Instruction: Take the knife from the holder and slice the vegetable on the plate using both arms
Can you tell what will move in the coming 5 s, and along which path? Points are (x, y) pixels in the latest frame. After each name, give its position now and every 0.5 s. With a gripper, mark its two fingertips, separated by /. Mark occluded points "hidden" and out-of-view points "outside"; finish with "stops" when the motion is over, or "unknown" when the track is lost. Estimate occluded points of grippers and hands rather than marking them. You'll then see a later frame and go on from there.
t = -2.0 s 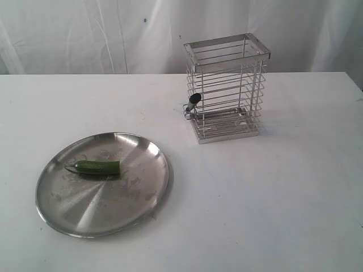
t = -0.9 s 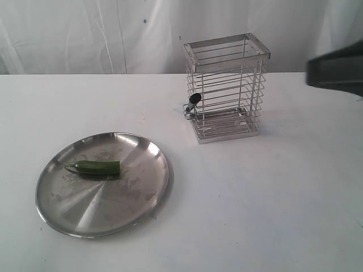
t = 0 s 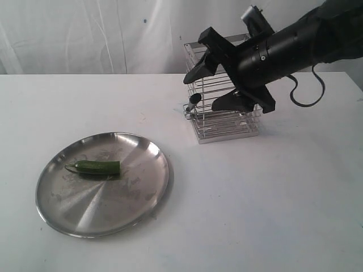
black knife: (192, 105) (192, 105) (189, 106) (183, 108) (177, 110) (176, 105) (185, 89) (209, 80) (212, 109) (179, 149) hidden
metal wire holder: (225, 89) (225, 89) (217, 89) (196, 89) (176, 89) (163, 89) (163, 89) (162, 88) (162, 88) (166, 87) (177, 83)
robot's right gripper: (185, 81)/(209, 106) (181, 84)/(202, 107) (177, 93)/(192, 109) (179, 103)/(186, 110) (180, 97)/(187, 102) (188, 82)/(197, 84) (202, 62)/(211, 63) (237, 51)/(248, 50) (259, 131)/(271, 127) (155, 162)/(165, 153) (186, 132)/(196, 126)

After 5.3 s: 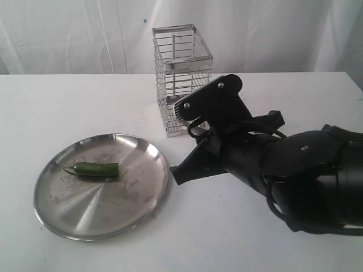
black knife: hidden (162, 139) (161, 135) hidden hidden (115, 135) (131, 131) (142, 123) (140, 136) (138, 149) (136, 163)
metal wire holder: (183, 81) (173, 87) stops
robot's right gripper: (196, 142)/(206, 136) (159, 145)/(169, 137) (157, 142)/(168, 135) (143, 155)/(154, 146) (147, 155)/(156, 144) (115, 140)/(126, 129) (130, 166)/(141, 160) (145, 126)/(156, 121) (143, 148)/(153, 143) (143, 156)/(153, 152) (141, 171)/(151, 167)

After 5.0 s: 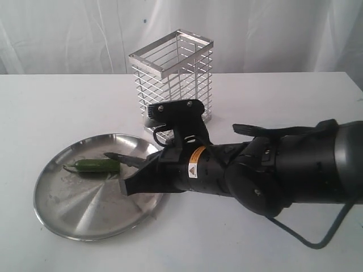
black knife: (136, 163) (130, 174) (133, 176) (136, 178) (136, 181) (134, 184) (134, 189) (129, 189) (128, 191) (129, 192) (132, 189)
green cucumber: (95, 165) (98, 166) (104, 165) (108, 166) stops
robot's right gripper: (141, 171)/(151, 167) (140, 200)/(150, 196) (144, 214)/(155, 210) (141, 221)/(152, 219) (133, 213)/(144, 214) (129, 222)/(140, 223) (127, 232)/(139, 234) (120, 233)/(132, 233) (121, 233)/(133, 234) (122, 235)/(134, 236) (130, 239)/(142, 238)

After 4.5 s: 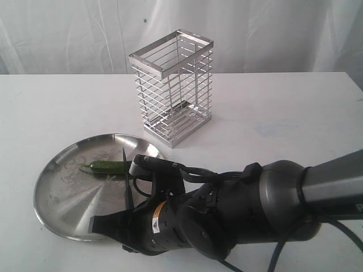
black knife: (129, 192) (132, 189) (132, 185) (134, 182) (137, 181) (133, 184) stops
robot's left gripper: outside outside (20, 156)/(22, 155) (61, 151)/(74, 145) (90, 134)/(102, 128) (90, 132)/(102, 127) (91, 132)/(103, 127) (96, 133)/(107, 126) (134, 116)/(135, 115) (137, 146)/(138, 145) (137, 155)/(139, 154)
robot's right gripper: (122, 235)/(134, 236) (130, 239)/(142, 238) (124, 221)/(136, 221) (129, 223)/(140, 223) (134, 220)/(145, 220) (129, 220)/(141, 220) (129, 224)/(140, 224) stops

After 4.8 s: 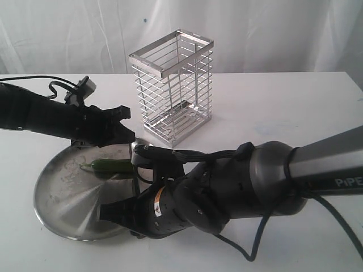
black knife: (136, 183) (136, 186) (137, 189) (139, 191) (142, 192) (142, 192) (143, 194) (146, 198) (146, 204) hidden hidden
green cucumber: (112, 165) (113, 167) (115, 168) (116, 169) (119, 172) (119, 172) (121, 173) stops
robot's left gripper: (138, 140)/(139, 139) (138, 154)/(140, 153) (129, 156)/(130, 155) (133, 146)/(134, 145) (110, 166)/(111, 166) (114, 163)/(120, 162) (118, 169)/(124, 167) stops
robot's right gripper: (130, 223)/(142, 224) (132, 225)/(143, 225) (132, 226)/(144, 226) (134, 228)/(146, 228) (139, 230)/(151, 230) (139, 230)/(151, 230) (140, 232)/(152, 232) (138, 243)/(150, 243) (138, 242)/(150, 242) (133, 271)/(147, 270) (129, 266)/(144, 264)

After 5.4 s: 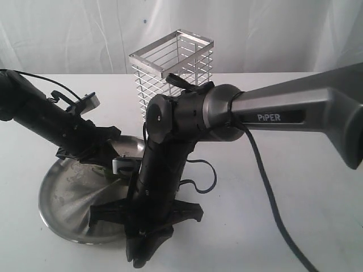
black knife: hidden hidden hidden (142, 187) hidden hidden (140, 204) stops
robot's left gripper: (121, 168)/(127, 165) (121, 168)/(127, 166) (121, 168)/(127, 166) (122, 168)/(128, 166) (122, 168)/(128, 165) (123, 167)/(129, 164) (125, 166)/(131, 163) (120, 143)/(125, 140) (123, 140)/(129, 136) (139, 142)/(140, 141) (148, 147)/(149, 146)
robot's right gripper: (123, 260)/(138, 258) (134, 230)/(147, 230) (138, 198)/(149, 197) (142, 225)/(155, 223) (138, 232)/(151, 231) (129, 255)/(142, 255) (127, 255)/(140, 256) (127, 255)/(139, 256) (125, 260)/(138, 261) stops

